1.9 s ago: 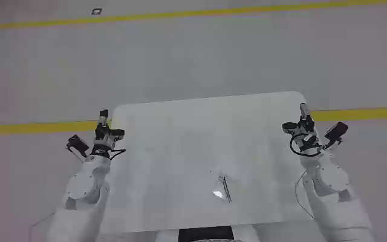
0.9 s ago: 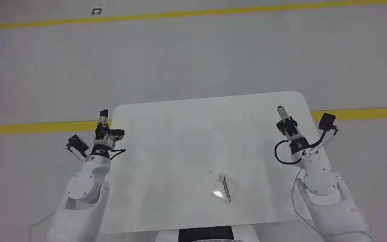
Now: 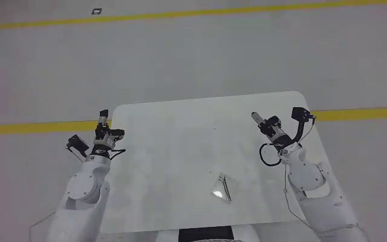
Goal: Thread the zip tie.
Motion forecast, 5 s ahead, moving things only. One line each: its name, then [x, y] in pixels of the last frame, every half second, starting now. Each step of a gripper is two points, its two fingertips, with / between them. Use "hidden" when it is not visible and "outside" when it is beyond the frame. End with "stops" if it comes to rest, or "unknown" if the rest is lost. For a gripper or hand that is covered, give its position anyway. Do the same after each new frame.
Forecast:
robot's right gripper: [252, 112]/[270, 119] [231, 137]/[262, 124] [226, 141]/[256, 124] [221, 164]/[246, 142] [219, 170]/[243, 146] [210, 186]/[235, 162] [211, 188]/[237, 165] [207, 188]/[236, 168] [207, 190]/[237, 170] [207, 195]/[236, 175] [206, 196]/[235, 176]

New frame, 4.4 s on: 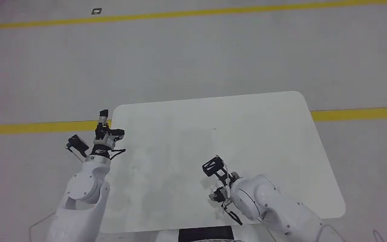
robot's right gripper: [207, 194]/[236, 175] [206, 196]/[235, 176] [204, 201]/[233, 180] [205, 200]/[231, 182] [213, 192]/[225, 184] [218, 188]/[225, 184] [219, 186]/[224, 183] [218, 186]/[224, 182] [221, 184]/[221, 184] [219, 184]/[219, 184] [217, 187]/[219, 186]

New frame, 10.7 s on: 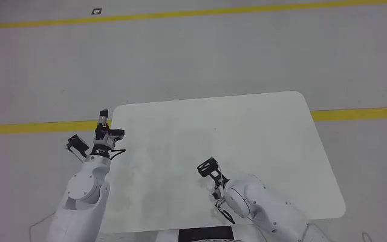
black zip tie: hidden [213, 186] [211, 177] [208, 164] [207, 160] [213, 144] [215, 139] [211, 138] [205, 138] [201, 138] [198, 138]
robot's left gripper: [118, 127]/[103, 106] [118, 127]/[103, 106] [118, 127]/[103, 106] [118, 127]/[103, 106] [118, 127]/[103, 106] [130, 119]/[117, 101] [142, 122]/[133, 106] [165, 142]/[172, 136] [180, 153]/[183, 143] [185, 153]/[184, 139] [187, 150]/[184, 136]
robot's right gripper: [216, 185]/[216, 185] [210, 179]/[210, 178] [209, 177]/[209, 177] [207, 157]/[207, 157] [207, 152]/[207, 152] [214, 138]/[214, 138] [216, 131]/[216, 132] [215, 128]/[215, 128] [207, 131]/[207, 131] [202, 131]/[203, 131] [200, 130]/[201, 131]

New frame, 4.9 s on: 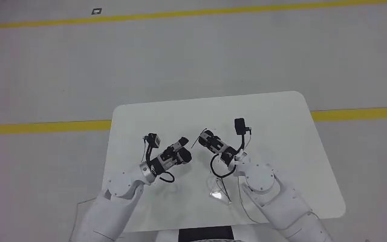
black zip tie: [198, 138] [198, 139] [198, 139] [198, 140] [197, 141] [194, 142] [188, 144] [183, 146] [181, 149] [180, 154] [180, 158]
robot's left gripper: [187, 150]/[184, 136] [191, 151]/[188, 137] [190, 148]/[188, 135] [194, 144]/[194, 138] [195, 143]/[195, 139] [194, 141]/[194, 140] [184, 145]/[184, 145] [183, 143]/[183, 143] [178, 148]/[178, 148] [177, 153]/[177, 153] [177, 157]/[177, 156]
robot's right gripper: [200, 130]/[201, 131] [200, 131]/[200, 132] [200, 132]/[200, 132] [201, 132]/[201, 132] [200, 133]/[200, 133] [198, 135]/[198, 135] [199, 133]/[207, 145] [200, 131]/[208, 145] [195, 135]/[198, 150] [201, 138]/[192, 159] [200, 136]/[192, 157]

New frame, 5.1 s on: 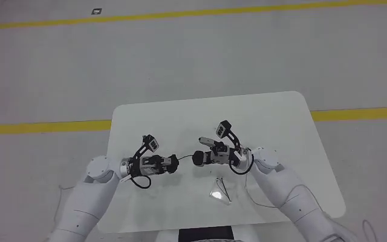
robot's left gripper: [177, 158]/[177, 158] [176, 159]/[176, 159] [176, 159]/[176, 159] [176, 159]/[176, 159] [176, 159]/[176, 159] [178, 166]/[171, 152] [180, 171]/[173, 154] [179, 167]/[171, 151] [182, 166]/[174, 152] [184, 162]/[175, 148] [182, 162]/[173, 148]
robot's right gripper: [200, 135]/[192, 156] [195, 143]/[190, 155] [192, 150]/[189, 156] [189, 153]/[189, 154] [189, 153]/[189, 154] [192, 149]/[192, 149] [187, 151]/[187, 152] [186, 153]/[186, 153] [185, 151]/[184, 152] [183, 153]/[183, 153] [185, 157]/[185, 157]

